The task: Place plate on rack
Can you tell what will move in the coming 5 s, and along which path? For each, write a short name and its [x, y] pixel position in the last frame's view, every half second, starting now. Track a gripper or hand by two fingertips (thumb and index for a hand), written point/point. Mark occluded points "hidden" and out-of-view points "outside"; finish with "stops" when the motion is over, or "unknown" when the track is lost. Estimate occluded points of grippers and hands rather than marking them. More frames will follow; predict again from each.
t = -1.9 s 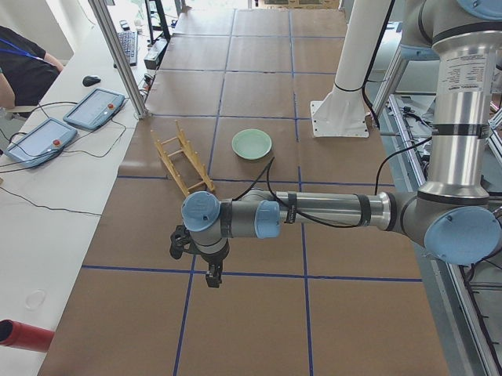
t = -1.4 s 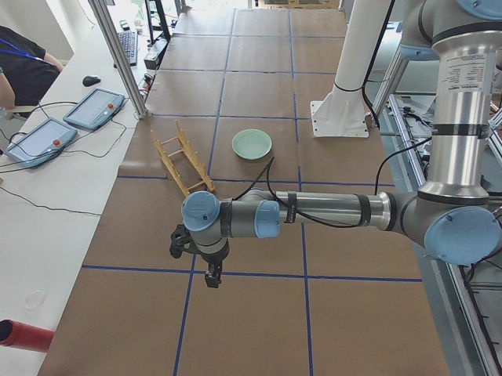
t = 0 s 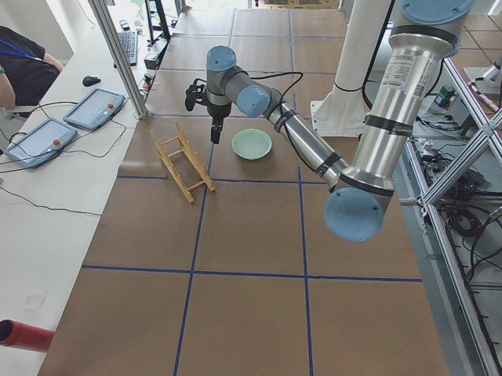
light green plate: [252, 144] [252, 144] [252, 144] [252, 144] [252, 144] [252, 144] [252, 144] [245, 134] [235, 121] [226, 107] [202, 92]
green-handled reacher stick: hidden hidden hidden hidden hidden [66, 35] [77, 42] [81, 45] [82, 47] stops
human hand on the left: outside outside outside outside outside [55, 54]/[63, 65] [66, 53]/[70, 61] [63, 54]/[66, 61] [56, 57]/[58, 62] [49, 58]/[51, 62] [48, 53]/[53, 58]
human hand on the right: [60, 69]/[64, 71] [60, 69]/[64, 71] [60, 69]/[64, 71] [59, 69]/[63, 71] [59, 68]/[63, 71] [58, 67]/[63, 70] outside outside outside [52, 60]/[59, 67] [56, 63]/[63, 67]
robot's left gripper: [218, 139]/[222, 120] [233, 126]/[234, 110] [246, 129]/[244, 115] [250, 133]/[248, 122] [250, 137]/[248, 125] [250, 138]/[248, 127] [249, 137]/[248, 130] [249, 133]/[249, 133] [243, 118]/[243, 117] [223, 89]/[223, 89] [201, 69]/[201, 69]

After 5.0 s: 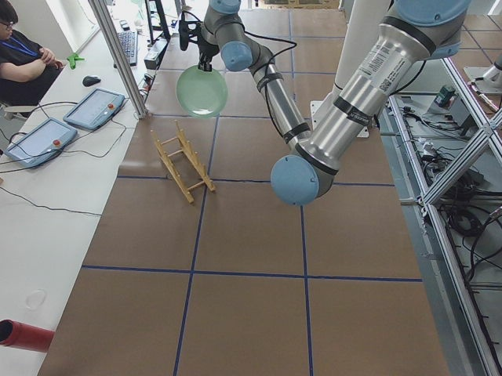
light green plate: [202, 92] [191, 92] [180, 92] [172, 94] [169, 102] [164, 110] [160, 116] [159, 120] [161, 125] [166, 129] [166, 130]
human hand on the left: [48, 52]/[53, 58] [48, 52]/[54, 58] [48, 52]/[54, 57] [48, 50]/[53, 56] [44, 46]/[49, 52] [44, 39]/[50, 45] [45, 33]/[52, 40] [45, 33]/[51, 39] [45, 33]/[52, 40] [51, 39]/[57, 45] [65, 50]/[72, 55]
human hand on the right: [56, 63]/[64, 67] [57, 63]/[64, 66] [58, 63]/[65, 66] [58, 62]/[65, 65] [57, 58]/[63, 63] [53, 55]/[58, 62] [49, 54]/[53, 60] [49, 54]/[53, 60] [49, 54]/[53, 61] [51, 56]/[55, 63] [58, 59]/[62, 65]
robot's left gripper: [201, 69]/[201, 68] [189, 66]/[189, 66] [174, 68]/[174, 67] [172, 76]/[172, 76] [169, 86]/[169, 86] [162, 93]/[162, 93] [160, 95]/[159, 95] [157, 101]/[157, 100] [159, 106]/[159, 105] [163, 111]/[163, 110] [163, 114]/[163, 112]

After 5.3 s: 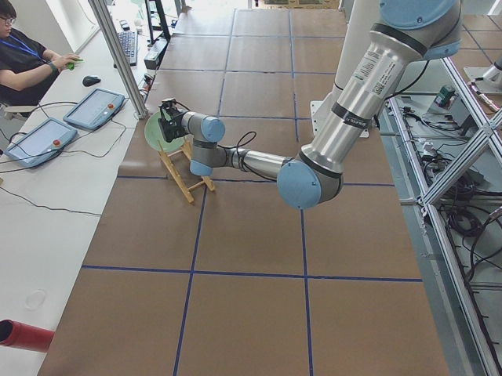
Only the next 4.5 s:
green-handled reacher stick: [83, 49] [71, 37] [58, 25] [49, 16] hidden hidden hidden hidden hidden hidden
human hand on the left: [74, 56]/[81, 60] [56, 37]/[63, 41] [39, 17]/[44, 22] [27, 3]/[31, 9] outside outside outside outside outside outside
robot's left gripper: [165, 121]/[161, 108] [165, 129]/[161, 107] [162, 131]/[163, 108] [169, 137]/[176, 117] [165, 163]/[178, 147] [178, 226]/[192, 205] [204, 285]/[215, 258] [218, 294]/[224, 264] [213, 284]/[218, 254] [216, 286]/[220, 256]

